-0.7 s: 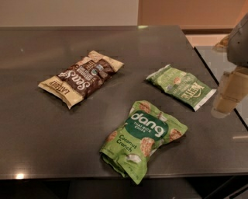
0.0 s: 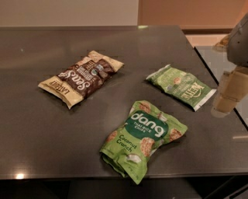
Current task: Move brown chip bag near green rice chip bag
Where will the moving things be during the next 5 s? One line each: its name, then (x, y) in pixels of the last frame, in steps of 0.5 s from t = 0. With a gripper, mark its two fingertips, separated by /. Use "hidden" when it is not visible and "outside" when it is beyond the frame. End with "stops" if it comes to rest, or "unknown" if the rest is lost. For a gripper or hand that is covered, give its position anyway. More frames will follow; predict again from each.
robot gripper: (219, 115)/(214, 49) (200, 94)/(199, 32) (181, 72)/(184, 16) (164, 62)/(167, 6) (147, 60)/(149, 6) (132, 62)/(132, 10) (123, 68)/(116, 21) (116, 72)/(105, 29) (112, 74)/(101, 35) (109, 76)/(97, 40) (105, 77)/(94, 45)

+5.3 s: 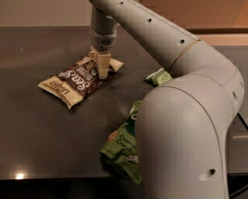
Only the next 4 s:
brown chip bag: (81, 79) (81, 78) (82, 78) (92, 80) (102, 83) (107, 90) (109, 98) (111, 106) (114, 113)
robot gripper: (103, 78)/(93, 48) (100, 72)/(95, 58) (100, 65)/(98, 61) (107, 64)/(105, 60) (115, 64)/(113, 61) (121, 67)/(118, 63) (123, 71)/(118, 62) (123, 75)/(117, 60) (124, 79)/(115, 57)

